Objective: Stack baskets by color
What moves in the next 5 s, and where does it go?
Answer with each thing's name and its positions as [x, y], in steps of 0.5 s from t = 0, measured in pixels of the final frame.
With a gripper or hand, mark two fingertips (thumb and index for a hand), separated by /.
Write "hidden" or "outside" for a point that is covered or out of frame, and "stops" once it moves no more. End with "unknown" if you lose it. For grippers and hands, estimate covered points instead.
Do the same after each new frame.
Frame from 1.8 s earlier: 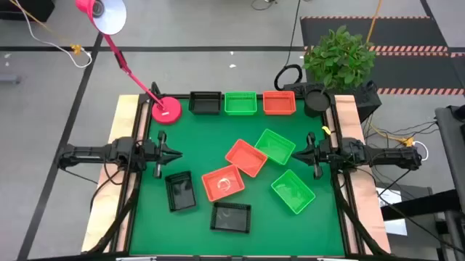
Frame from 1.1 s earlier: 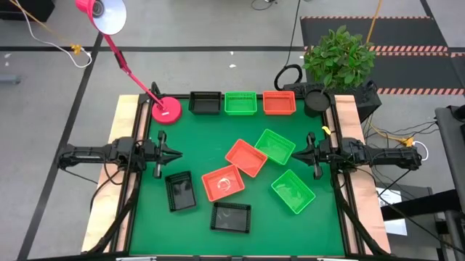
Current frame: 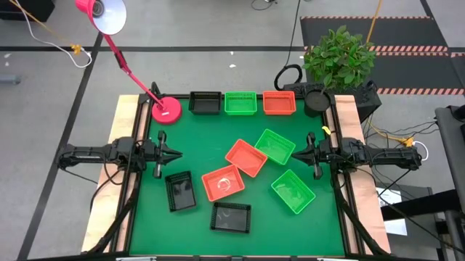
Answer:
robot's left gripper: [182, 155]/[182, 157] [182, 155]/[182, 157] [182, 155]/[182, 157] [182, 155]/[182, 157] [181, 154]/[181, 156] [180, 153]/[180, 155] [168, 132]/[168, 134] [160, 102]/[160, 104] [196, 95]/[196, 97] [203, 124]/[203, 126] [195, 145]/[195, 147]
robot's right gripper: [291, 156]/[291, 156] [291, 156]/[291, 156] [292, 153]/[292, 153] [293, 138]/[293, 138] [287, 125]/[287, 125] [278, 123]/[278, 123] [275, 125]/[275, 125] [276, 126]/[276, 126] [277, 129]/[277, 129] [258, 158]/[258, 157] [242, 174]/[245, 167]

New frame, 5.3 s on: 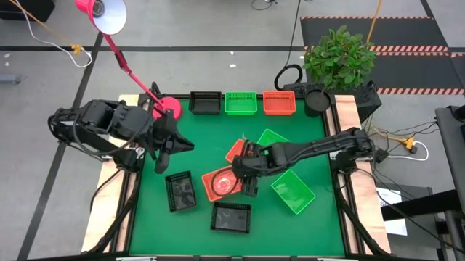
red plastic basket: [246, 158] [246, 158] [245, 157] [240, 153] [246, 137] [262, 113] [274, 94] [270, 96] [264, 98] stops
robot's left gripper: [195, 147]/[194, 149] [194, 145]/[194, 148] [194, 145]/[194, 147] [195, 140]/[195, 142] [195, 140]/[195, 142] [200, 118]/[200, 120] [242, 103]/[245, 115] [259, 104]/[262, 115] [259, 106]/[260, 116] [259, 113]/[259, 113] [258, 111]/[258, 112]
robot's right gripper: [241, 176]/[243, 166] [242, 175]/[243, 166] [244, 175]/[245, 168] [243, 168]/[243, 168] [245, 150]/[245, 150] [271, 126]/[271, 126] [281, 106]/[281, 106] [278, 105]/[278, 105] [270, 112]/[270, 112] [270, 112]/[270, 112] [265, 110]/[266, 106]

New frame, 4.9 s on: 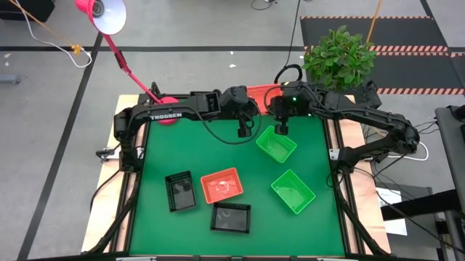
red plastic basket: [264, 99] [263, 100] [262, 101] [265, 97] [273, 94] [278, 96] [279, 97] [279, 98] [280, 97] [279, 98] [280, 101]
robot's left gripper: [258, 111]/[258, 112] [258, 111]/[258, 112] [258, 112]/[258, 114] [258, 108]/[260, 115] [241, 95]/[245, 102] [229, 100]/[232, 104] [232, 104]/[234, 108] stops
robot's right gripper: [266, 111]/[267, 107] [266, 113]/[267, 110] [263, 112]/[263, 110] [264, 109]/[264, 109] [275, 100]/[275, 100] [280, 103]/[280, 103] stops

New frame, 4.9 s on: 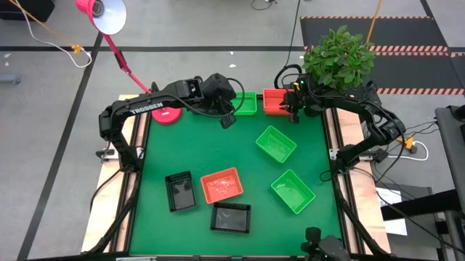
green plastic basket: [276, 144] [276, 144] [276, 144] [276, 144] [276, 144] [276, 144] [277, 143] [273, 141] [260, 139] [257, 136] [255, 132]
robot's left gripper: [232, 104]/[234, 108] [232, 104]/[234, 107] [232, 104]/[234, 108] [236, 115]/[238, 119] [239, 125]/[240, 129] [239, 125]/[241, 129] [243, 123]/[245, 127] [245, 122]/[246, 126] [246, 126]/[248, 136] [250, 128]/[251, 141] [245, 137]/[246, 148]
robot's right gripper: [279, 106]/[279, 103] [280, 104]/[281, 98] [277, 105]/[279, 99] [277, 135]/[280, 129] [278, 152]/[279, 146] [278, 164]/[279, 155] [278, 164]/[279, 159] [275, 159]/[275, 158] [269, 151]/[269, 151] [264, 145]/[264, 145] [261, 141]/[261, 140]

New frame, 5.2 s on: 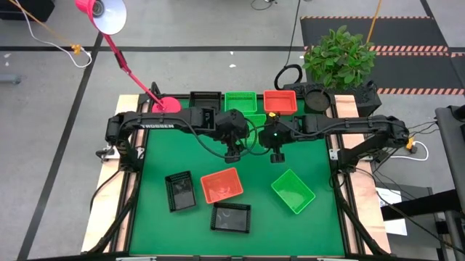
green plastic basket: [255, 130] [255, 130] [255, 130] [254, 126] [247, 104] [238, 78] [243, 91] [244, 93] [244, 96] [243, 98] [242, 100]
human hand: outside outside outside outside outside [198, 255]/[196, 245] [203, 254]/[204, 244] [204, 254]/[206, 244] [205, 255]/[207, 245] [207, 256]/[209, 244] [209, 257]/[211, 244]
robot's left gripper: [245, 137]/[245, 148] [242, 138]/[243, 147] [243, 141]/[244, 143] [244, 137]/[244, 137] [238, 114]/[238, 114] [232, 89]/[232, 90] [236, 99]/[236, 99] [238, 105]/[238, 106] [236, 104]/[236, 105] [234, 112]/[234, 113] [237, 103]/[237, 110]
robot's right gripper: [261, 140]/[261, 139] [261, 139]/[261, 139] [261, 139]/[261, 139] [259, 136]/[259, 133] [269, 119]/[270, 113] [280, 102]/[282, 96] [280, 90]/[283, 85] [277, 88]/[281, 83] stops

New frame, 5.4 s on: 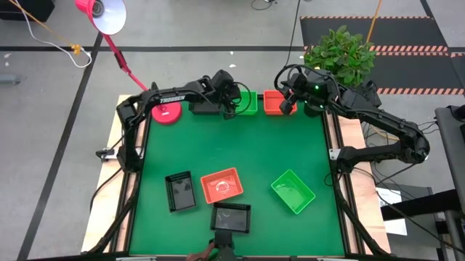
robot's left gripper: [237, 97]/[239, 106] [235, 115]/[235, 119] [237, 114]/[237, 115] [240, 111]/[240, 113] [241, 109]/[241, 111] [231, 118]/[232, 119] [208, 151]/[209, 152] [182, 176]/[186, 178] [189, 189]/[195, 190] [192, 193]/[196, 192] [192, 191]/[195, 191]
robot's right gripper: [278, 86]/[282, 82] [278, 88]/[281, 84] [277, 89]/[281, 84] [277, 89]/[281, 84] [277, 89]/[281, 84] [277, 89]/[281, 84] [277, 96]/[280, 93] [271, 106]/[274, 102] [269, 111]/[272, 107] [271, 109]/[273, 103] [276, 110]/[278, 104]

